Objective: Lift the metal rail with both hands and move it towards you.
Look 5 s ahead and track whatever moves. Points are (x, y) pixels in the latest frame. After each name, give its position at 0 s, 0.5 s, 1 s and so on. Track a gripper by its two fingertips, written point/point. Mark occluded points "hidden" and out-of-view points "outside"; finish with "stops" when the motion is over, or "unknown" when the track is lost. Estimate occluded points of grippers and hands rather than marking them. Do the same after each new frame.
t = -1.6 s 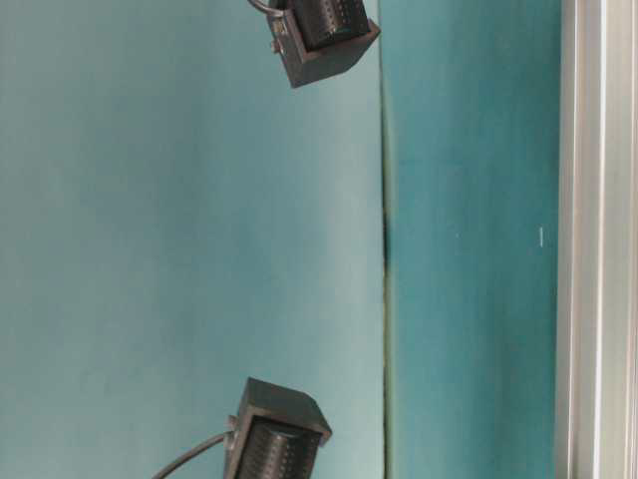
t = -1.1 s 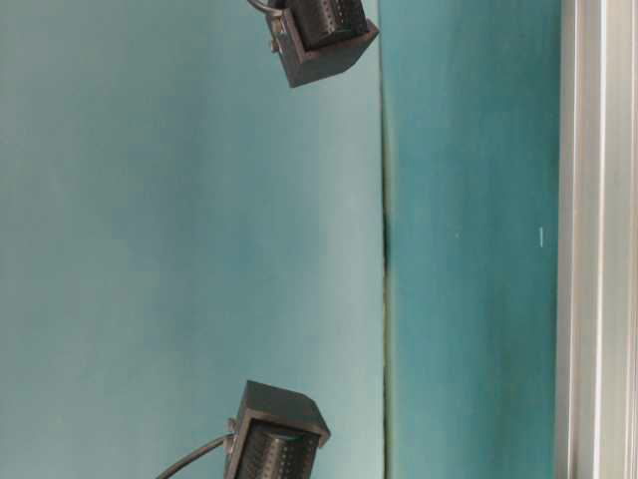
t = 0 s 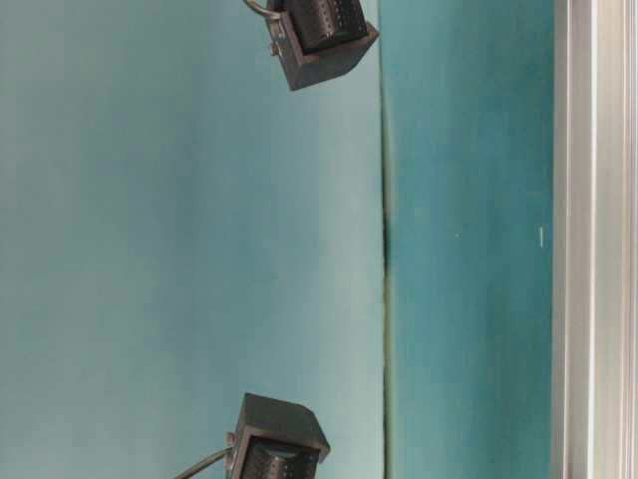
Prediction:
silver metal rail: (600, 239) (556, 239) hidden hidden hidden hidden (10, 239) (211, 235) (395, 234) (509, 241) (546, 242)
left gripper: outside outside outside outside outside outside outside (249, 477)/(249, 477) (339, 471)/(339, 477) outside outside

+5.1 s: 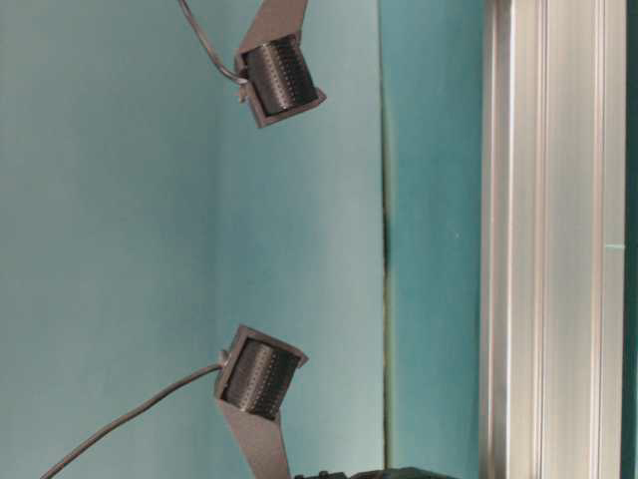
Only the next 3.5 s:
silver metal rail: (552, 242) (562, 242) (567, 242) (568, 242) (568, 242) (566, 242) (560, 243) (557, 243)

